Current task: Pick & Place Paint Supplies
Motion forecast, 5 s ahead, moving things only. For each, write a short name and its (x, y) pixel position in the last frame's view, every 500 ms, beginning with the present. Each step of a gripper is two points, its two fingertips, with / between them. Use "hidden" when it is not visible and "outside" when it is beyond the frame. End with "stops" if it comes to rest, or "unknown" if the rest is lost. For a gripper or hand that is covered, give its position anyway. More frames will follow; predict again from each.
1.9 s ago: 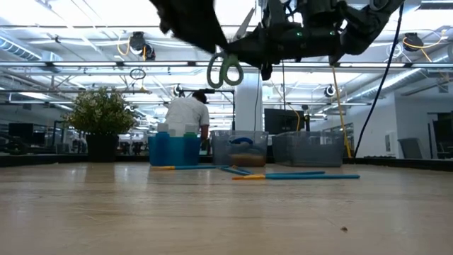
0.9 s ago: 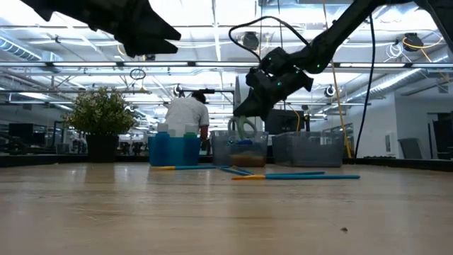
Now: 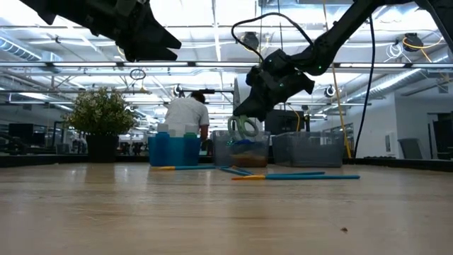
green-handled scissors: (241, 112) (242, 123) (240, 125) (241, 120) (243, 112) (246, 113) (243, 119) (242, 121) (241, 124) (247, 124) (254, 129)
robot's right gripper: (239, 118)/(239, 120) (240, 134)/(239, 132) (235, 133)/(235, 128) (241, 116)/(242, 116) (243, 106)/(243, 107) (245, 107)/(244, 109) (243, 117)/(242, 118) (242, 126)/(243, 125) (251, 134)/(251, 125) (256, 124)/(258, 118) (244, 98)/(248, 98)

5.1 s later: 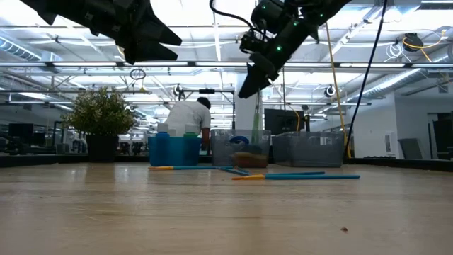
green-handled scissors: (256, 130) (251, 140) (247, 146) (247, 148) (246, 148) (246, 148) (245, 148) stops
robot's right gripper: (241, 95)/(246, 96) (226, 79)/(233, 81) (258, 107)/(262, 107) (290, 139)/(281, 133) (277, 142)/(272, 132) (278, 134)/(278, 133) (267, 123)/(267, 123) (257, 123)/(257, 120) (257, 125)/(256, 115) (250, 99)/(251, 98) (247, 129)/(247, 126)

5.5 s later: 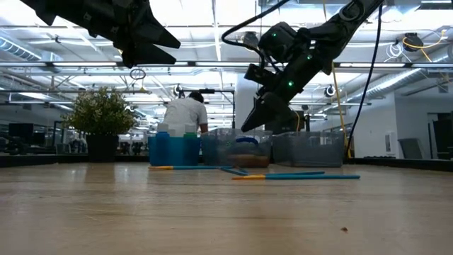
blue paintbrush: (297, 177) (297, 177) (297, 177) (297, 177) (297, 177) (297, 177) (297, 177) (311, 180) (337, 183) (367, 185) (385, 186)
blue paintbrush: (285, 174) (285, 174) (285, 174) (285, 174) (285, 174) (285, 174) (285, 174) (287, 175) (293, 176) (301, 176) (302, 176)
blue paintbrush: (233, 171) (233, 171) (233, 171) (233, 171) (233, 171) (233, 171) (233, 171) (230, 178) (233, 181) (240, 181) (240, 181)
blue paintbrush: (241, 170) (241, 170) (241, 170) (241, 170) (241, 170) (241, 170) (241, 170) (271, 171) (288, 172) (292, 172) (292, 172)
robot's left gripper: (178, 60)/(182, 45) (178, 60)/(182, 45) (178, 60)/(182, 45) (177, 61)/(182, 44) (172, 114)/(178, 103) (159, 163)/(168, 166) (156, 182)/(163, 185) (155, 189)/(156, 189) (167, 143)/(167, 143) (192, 99)/(192, 98) (164, 161)/(167, 157)
robot's right gripper: (245, 129)/(245, 128) (244, 127)/(244, 127) (241, 128)/(241, 127) (231, 119)/(233, 118) (237, 60)/(237, 62) (250, 29)/(249, 33) (252, 33)/(251, 36) (261, 35)/(260, 39) (290, 61)/(290, 62) (298, 61)/(300, 62) (297, 54)/(299, 57)

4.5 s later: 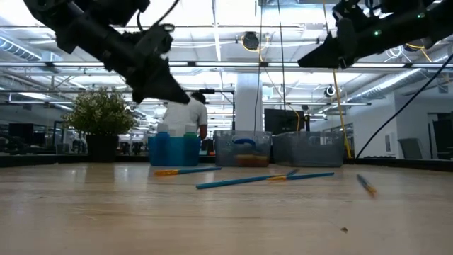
blue paintbrush: (188, 171) (188, 171) (189, 171) (192, 171) (195, 170) (195, 170) (195, 170) (200, 170) (205, 169) (207, 92) (233, 34)
blue paintbrush: (367, 185) (385, 186) (388, 185) (383, 186) stops
robot's left gripper: (192, 99)/(192, 98) (164, 161)/(167, 157) (161, 187)/(165, 188) (144, 191)/(147, 193) (144, 190)/(145, 191) (152, 163)/(157, 163) (172, 166)/(179, 169) (159, 186)/(162, 188) (155, 179)/(155, 179) (170, 92)/(170, 92) (213, 39)/(213, 39)
robot's right gripper: (298, 61)/(300, 62) (297, 54)/(299, 57) (297, 53)/(298, 56) (297, 53)/(298, 56) (297, 53)/(298, 56) (297, 53)/(298, 56) (297, 52)/(298, 55) (297, 52)/(298, 55) (297, 52)/(298, 55) (296, 53)/(298, 56) (273, 31)/(274, 42)

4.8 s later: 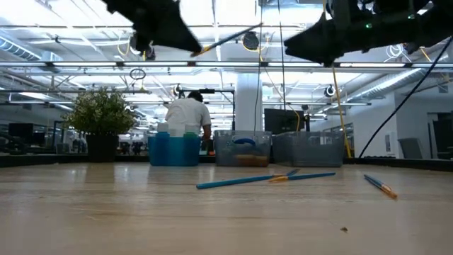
blue paintbrush: (226, 40) (243, 25) (242, 31) (250, 30) (269, 43) (304, 101) (315, 126) hidden hidden hidden hidden
robot's left gripper: (201, 53)/(201, 52) (219, 39)/(219, 39) (220, 46)/(220, 46) (220, 48)/(221, 47) (212, 60)/(223, 48) (211, 65)/(224, 53) (208, 70)/(221, 58) (208, 70)/(221, 59) stops
robot's right gripper: (284, 43)/(285, 51) (262, 21)/(262, 35) (248, 22)/(247, 32) (248, 22)/(248, 22) (265, 37)/(265, 37) (307, 107)/(307, 107) (311, 118)/(311, 118) (309, 125)/(314, 126) (284, 95)/(287, 101) (282, 124)/(277, 126) (296, 169)/(290, 168)

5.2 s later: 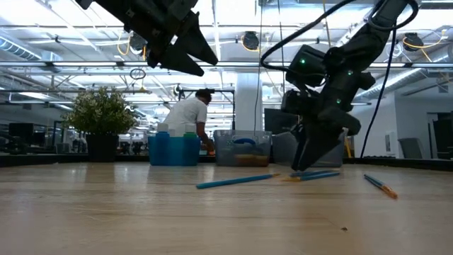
blue paintbrush: (311, 177) (328, 178) (322, 178) stops
blue paintbrush: (239, 181) (241, 181) (241, 181) (238, 181) (227, 181) stops
blue paintbrush: (314, 173) (316, 173) (316, 173) (312, 172) (306, 171) (311, 152) (299, 116) (301, 108) (307, 126) hidden hidden
robot's right gripper: (303, 168)/(298, 168) (320, 143)/(314, 144) (344, 171)/(336, 169) (363, 183)/(359, 182) (366, 185)/(366, 185) (343, 152)/(343, 152) (320, 112)/(320, 112) (317, 110)/(317, 110) (323, 128)/(323, 128) (319, 125)/(323, 126) (293, 83)/(295, 87)

